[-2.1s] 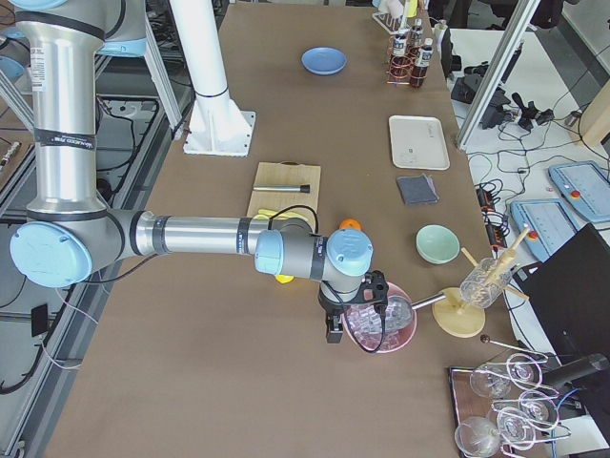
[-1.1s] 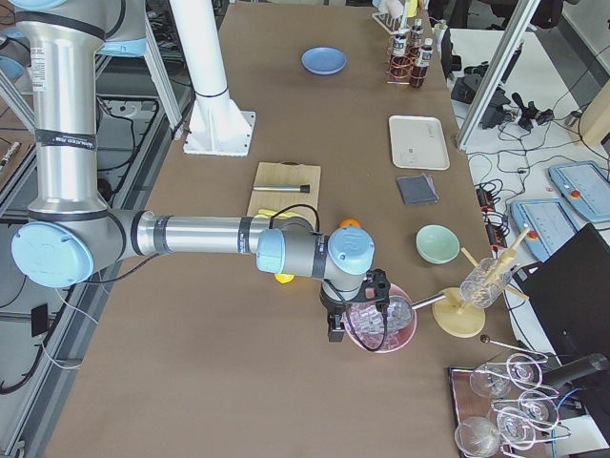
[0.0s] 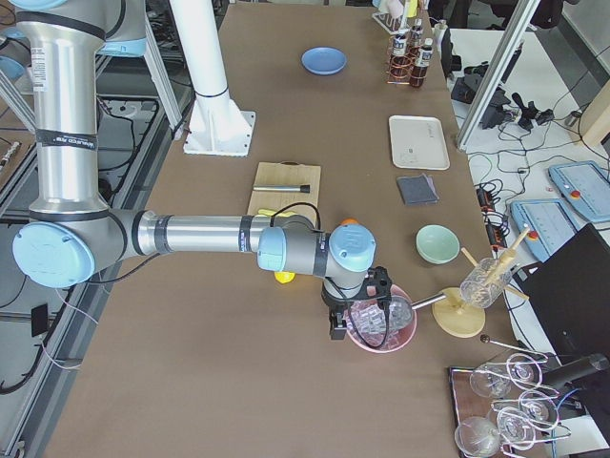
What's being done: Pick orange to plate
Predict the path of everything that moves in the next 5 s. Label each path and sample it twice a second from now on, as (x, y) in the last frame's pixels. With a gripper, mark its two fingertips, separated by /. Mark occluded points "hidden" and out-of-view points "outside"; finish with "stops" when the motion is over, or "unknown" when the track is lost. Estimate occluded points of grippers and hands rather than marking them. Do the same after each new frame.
blue plate: (324, 60) (324, 60) (324, 60) (324, 60) (324, 60) (331, 62) (338, 64) (346, 66) (346, 87) (345, 112) (344, 135)
robot's left gripper: outside outside (355, 5)/(350, 13) (341, 36)/(337, 42) (331, 48)/(328, 52) (328, 53)/(327, 55) (329, 49)/(329, 49) (345, 54)/(345, 54) (342, 103)/(342, 103) (341, 122)/(341, 123) (352, 91)/(353, 94)
robot's right gripper: (332, 297)/(334, 331) (341, 273)/(348, 306) (353, 242)/(357, 271) (351, 225)/(354, 252) (351, 223)/(354, 250) (352, 223)/(354, 250) (352, 223)/(354, 250) (351, 223)/(354, 250) (351, 223)/(354, 250) (351, 224)/(353, 251) (355, 217)/(356, 244)

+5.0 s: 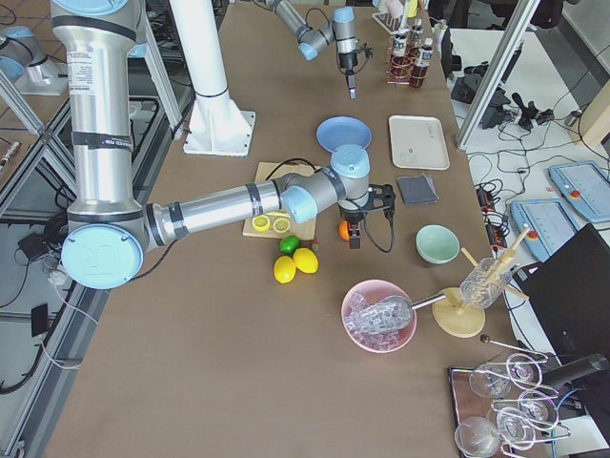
orange: (350, 230) (350, 230) (350, 230) (350, 230) (350, 230) (350, 229) (352, 206) (355, 184) (350, 161) (344, 138) (342, 131)
robot's left gripper: (351, 96)/(352, 99) (360, 38)/(358, 42) outside/(359, 2) outside outside outside outside outside outside outside outside
robot's right gripper: (354, 218)/(355, 245) (358, 203)/(357, 227) (357, 198)/(355, 218) (356, 208)/(356, 228) (354, 216)/(355, 237) (351, 217)/(351, 238) (349, 219)/(350, 237) (355, 186)/(354, 201) (345, 140)/(340, 153) (342, 125)/(336, 136) (343, 126)/(337, 136)

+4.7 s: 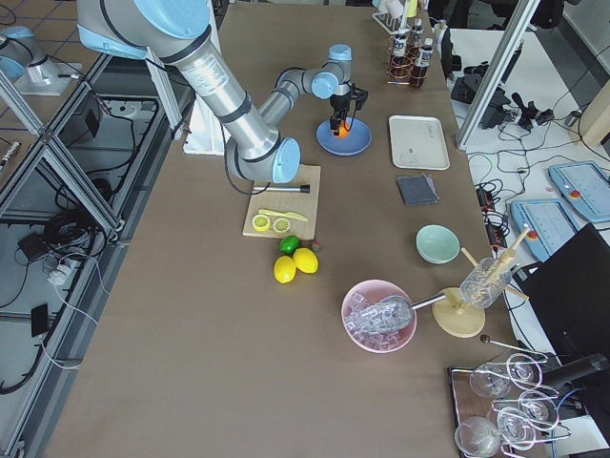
robot's right gripper: (342, 125)/(337, 135) (343, 128)/(338, 138) (345, 123)/(339, 136) (362, 118)/(357, 132) (383, 173)/(384, 193) (362, 253)/(370, 281) (329, 300)/(333, 334) (322, 308)/(324, 343) stops

